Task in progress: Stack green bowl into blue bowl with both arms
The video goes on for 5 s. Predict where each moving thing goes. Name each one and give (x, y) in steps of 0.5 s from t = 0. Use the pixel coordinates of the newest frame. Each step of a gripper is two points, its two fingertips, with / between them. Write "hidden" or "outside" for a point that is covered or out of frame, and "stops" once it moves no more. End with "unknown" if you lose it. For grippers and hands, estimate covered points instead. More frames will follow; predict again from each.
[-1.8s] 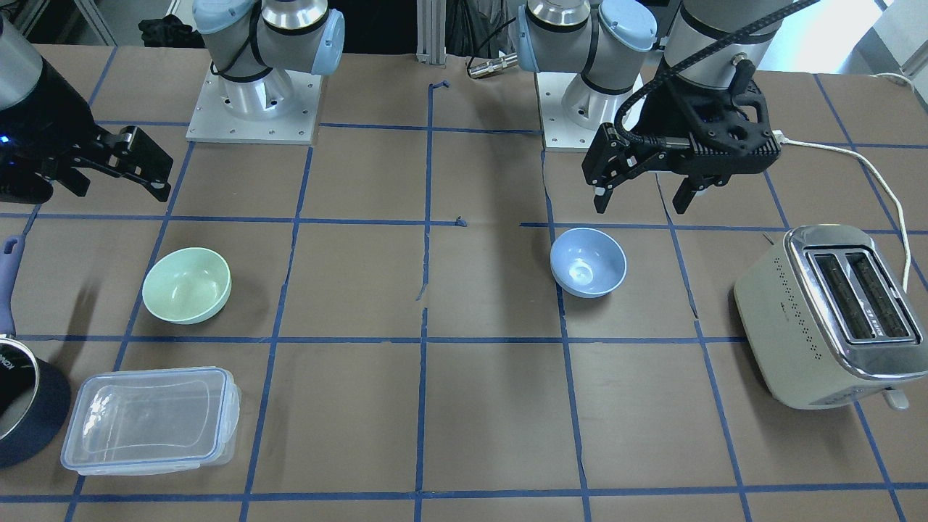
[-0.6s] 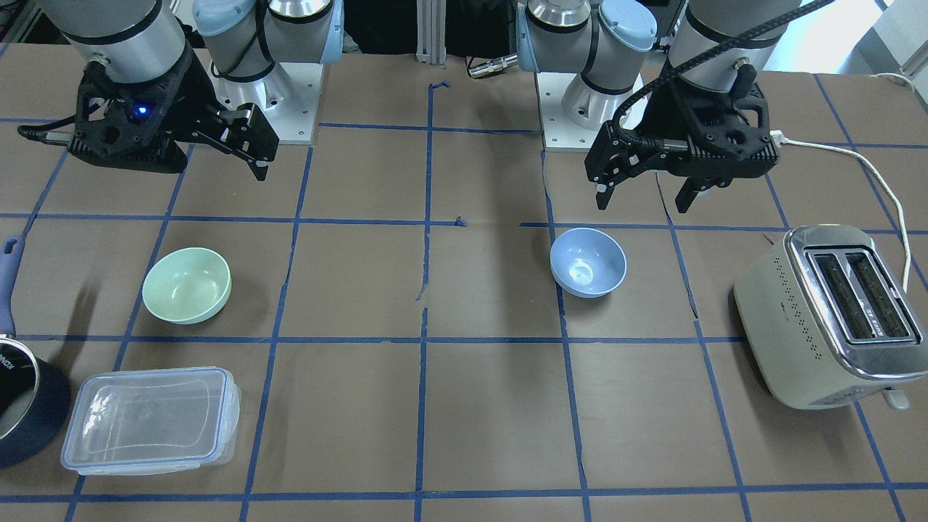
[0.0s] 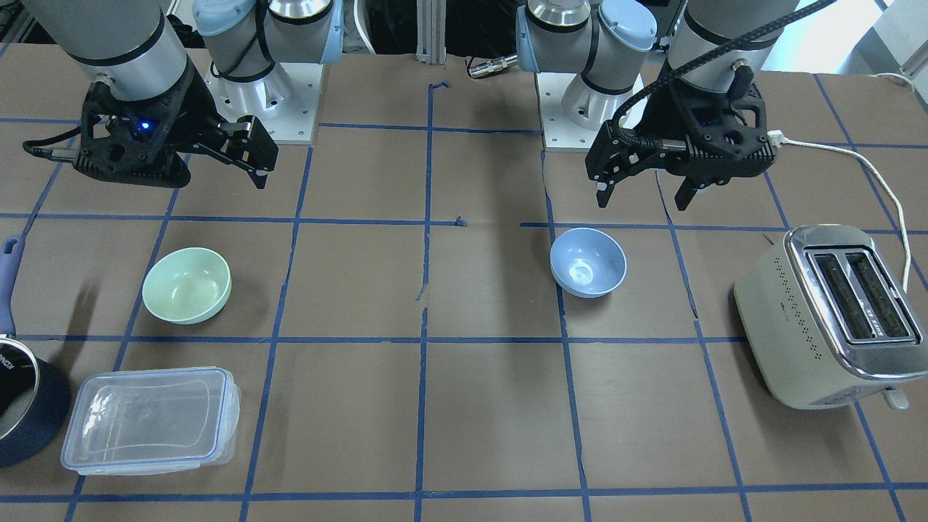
blue bowl: (587, 262) (587, 262) (587, 262) (587, 262) (587, 262) (578, 265) (544, 279) (480, 300) (437, 318) (425, 331) (425, 331)
robot's left gripper: (678, 202)/(605, 202) (675, 201)/(605, 200) (683, 234)/(625, 230) (655, 257)/(605, 254) (639, 263)/(602, 260) (615, 266)/(613, 266) (586, 281)/(583, 280) (503, 293)/(501, 294) (475, 310)/(466, 310) (471, 308)/(455, 309) (578, 310)/(522, 309)
robot's right gripper: (261, 183)/(188, 176) (263, 183)/(190, 177) (261, 183)/(188, 176) (259, 179)/(185, 172) (233, 177)/(161, 166) (120, 208)/(56, 192) (117, 267)/(60, 250) (157, 282)/(106, 266) (172, 287)/(124, 272) (172, 287)/(137, 277) (158, 282)/(155, 281)

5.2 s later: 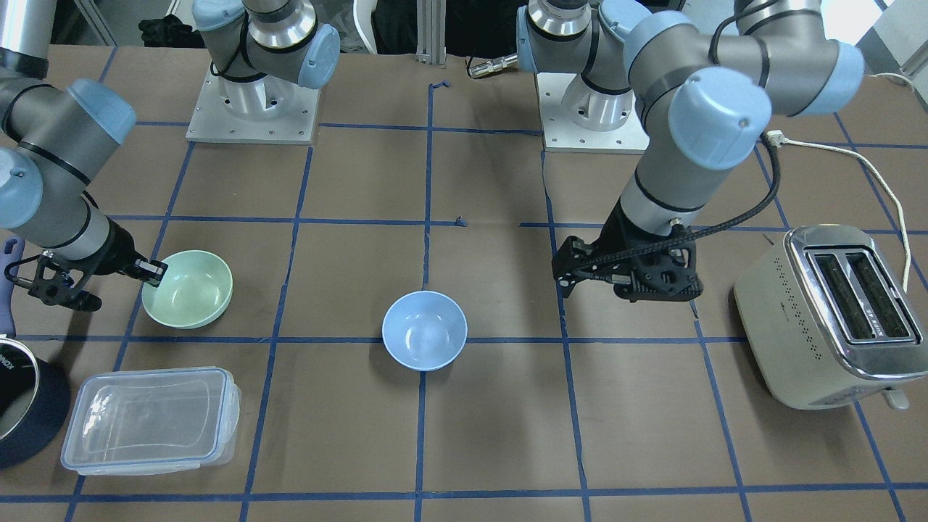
green bowl: (187, 289) (214, 293) (243, 297) (330, 296) (382, 303) (409, 309) (420, 317) (423, 326) stops
robot's left gripper: (622, 295)/(561, 292) (666, 222)/(595, 219) (665, 209)/(595, 210) (663, 206)/(593, 208) stops
robot's right gripper: (158, 281)/(154, 280) (155, 284)/(152, 283) (214, 287)/(212, 287) (299, 286)/(296, 286) (356, 297)/(353, 296) (375, 298)/(373, 297) (385, 308)/(383, 307) (391, 314)/(382, 312) (369, 327)/(318, 315) (288, 274)/(230, 264) (238, 206)/(172, 191)

